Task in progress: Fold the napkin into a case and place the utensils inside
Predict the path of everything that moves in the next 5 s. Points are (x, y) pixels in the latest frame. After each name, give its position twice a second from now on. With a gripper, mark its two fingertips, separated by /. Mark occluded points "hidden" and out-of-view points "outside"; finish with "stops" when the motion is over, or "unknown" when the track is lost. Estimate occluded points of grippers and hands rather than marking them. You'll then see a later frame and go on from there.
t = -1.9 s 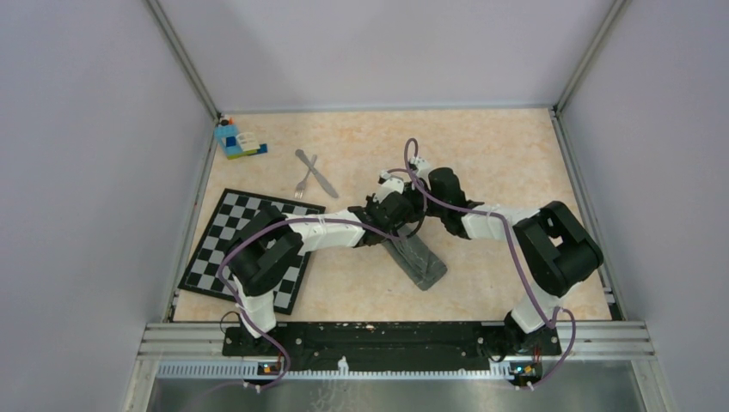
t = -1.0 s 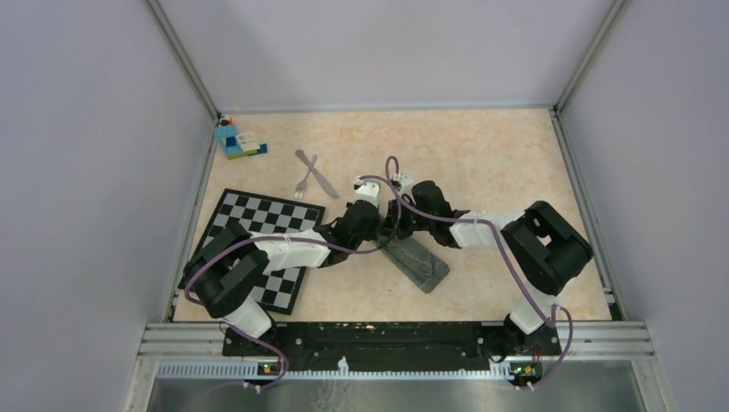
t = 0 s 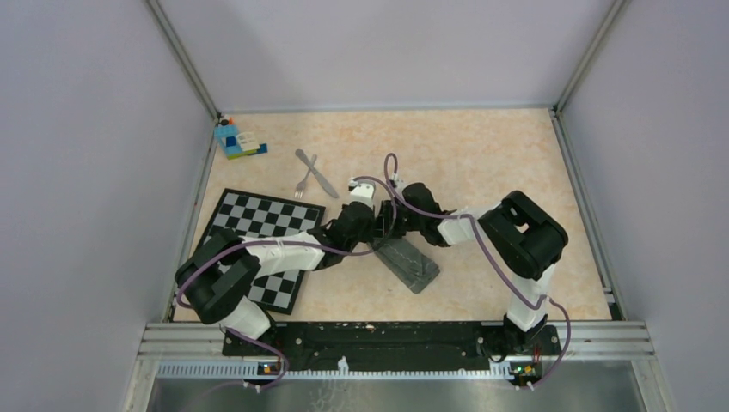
robot's left gripper: (370, 223)/(370, 223) (369, 225)/(369, 225) (365, 226)/(365, 226) (363, 223)/(363, 223) (365, 224)/(365, 224) (364, 228)/(364, 228) (352, 229)/(367, 227) (354, 235)/(359, 235) (357, 233)/(357, 233) (361, 233)/(361, 233) (352, 239)/(356, 238)

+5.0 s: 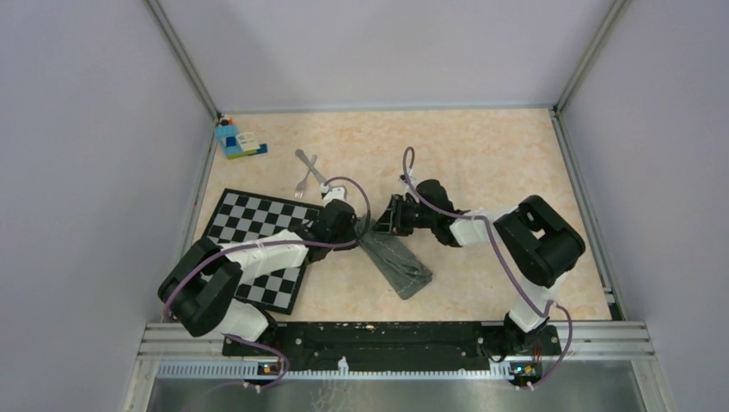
dark grey cloth napkin: (393, 259) (392, 257) (389, 258) (390, 258) (390, 258) (390, 257) (392, 254) (395, 251) (394, 249) (394, 242) (391, 236)
robot's left gripper: (352, 238)/(356, 238) (347, 234)/(353, 233) (352, 237)/(352, 237) (352, 241)/(353, 241) (357, 244)/(357, 244) (350, 245)/(351, 245) (353, 239)/(353, 239) (350, 242)/(352, 241) (359, 257)/(373, 251) (375, 246)/(380, 244) (374, 231)/(380, 229)
robot's right gripper: (371, 229)/(375, 230) (369, 228)/(369, 228) (357, 234)/(357, 234) (359, 234)/(361, 234) (359, 240)/(359, 240) (365, 233)/(367, 234) (354, 234)/(354, 234) (356, 233)/(360, 233) (389, 247)/(403, 235) (394, 249)/(406, 237) (395, 248)/(408, 235)

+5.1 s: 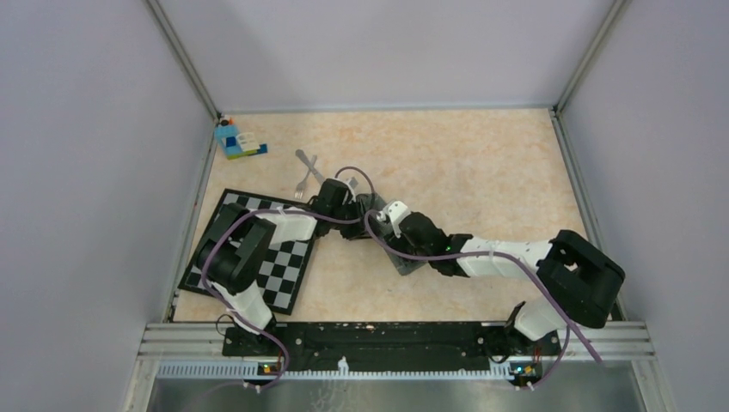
robot's left gripper: (374, 236)/(379, 234) (378, 241)/(380, 240) (378, 256)/(384, 253) (389, 268)/(389, 268) (391, 268)/(391, 268) (390, 269)/(391, 268) (366, 225)/(366, 225) (372, 229)/(372, 229) (378, 223)/(378, 223) (378, 222)/(378, 222) (378, 216)/(379, 216)
robot's right gripper: (397, 248)/(410, 236) (404, 244)/(406, 242) (399, 243)/(399, 243) (395, 246)/(396, 246) (387, 253)/(387, 253) (386, 254)/(386, 254) (385, 254)/(385, 254) (385, 254)/(386, 254) (386, 257)/(394, 253) (379, 249)/(382, 249) (382, 251)/(391, 247)

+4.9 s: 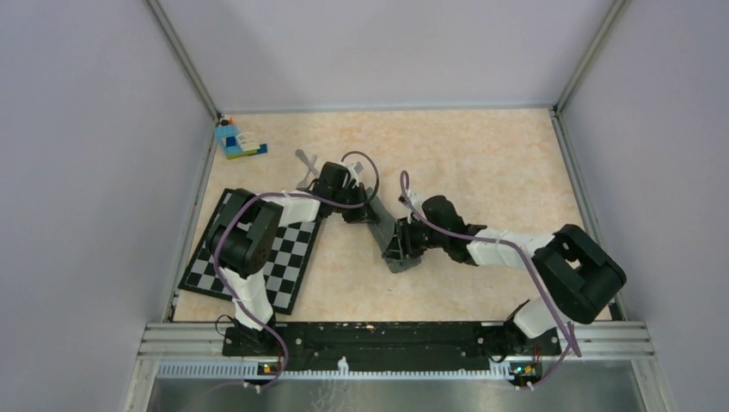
robot's left gripper: (378, 219)/(378, 219) (382, 199)/(382, 199) (375, 197)/(375, 197) (379, 196)/(379, 196) (367, 179)/(377, 178) (321, 202)/(339, 200) (340, 243)/(353, 240) (364, 256)/(372, 251) (386, 268)/(389, 267) (390, 267)/(390, 267) (368, 271)/(374, 268)
robot's right gripper: (382, 255)/(390, 252) (392, 238)/(396, 237) (390, 240)/(390, 240) (393, 251)/(393, 251) (391, 244)/(396, 243) (381, 242)/(398, 232) (385, 241)/(399, 232) (389, 243)/(398, 237) (390, 240)/(391, 239) (381, 245)/(381, 244) (369, 250)/(381, 243)

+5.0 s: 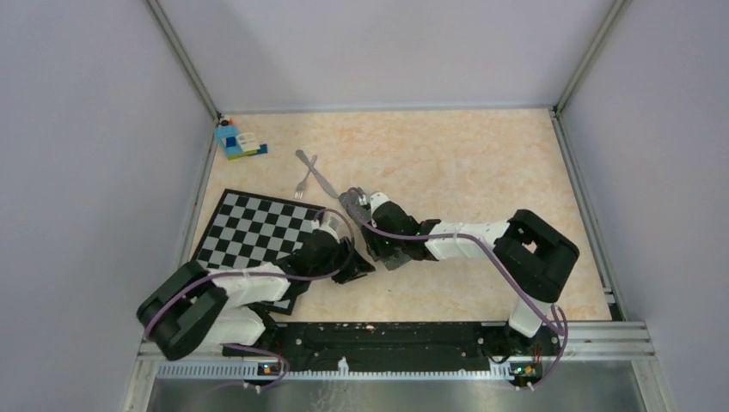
dark grey cloth napkin: (376, 229) (375, 229) (373, 234) (370, 250) (376, 251) (382, 252) stops
robot's left gripper: (367, 271)/(374, 268) (329, 274)/(338, 269) (317, 269)/(325, 264) (320, 263)/(328, 258) (340, 255)/(359, 243) (368, 248)/(384, 226) (360, 251)/(379, 229) (363, 238)/(370, 231) (364, 220)/(365, 220) (390, 221)/(390, 222) (388, 219)/(389, 219)
robot's right gripper: (369, 250)/(381, 243) (373, 247)/(378, 243) (375, 248)/(375, 248) (376, 260)/(376, 260) (384, 251)/(384, 251) (385, 252)/(385, 252) (386, 253)/(386, 253) (387, 255)/(387, 255) (396, 252)/(403, 252) (444, 224)/(458, 226) (417, 261)/(431, 261)

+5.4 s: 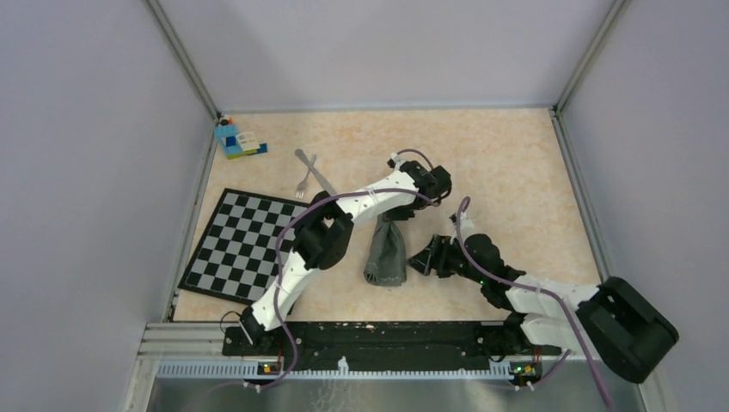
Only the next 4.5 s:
robot's left gripper: (384, 218)/(385, 218) (386, 218)/(387, 218) (381, 216)/(402, 216) (349, 229)/(380, 227) (341, 259)/(364, 254) (357, 280)/(382, 275) (400, 264)/(428, 263) (401, 271)/(424, 274) (405, 274)/(405, 274) (407, 272)/(407, 272)
robot's right gripper: (407, 260)/(422, 260) (397, 258)/(409, 258) (402, 257)/(402, 257) (402, 257)/(402, 257) (390, 247)/(404, 246) (414, 228)/(431, 232) (441, 224)/(457, 230) (442, 226)/(457, 232) (431, 226)/(448, 234) (408, 227)/(419, 237)

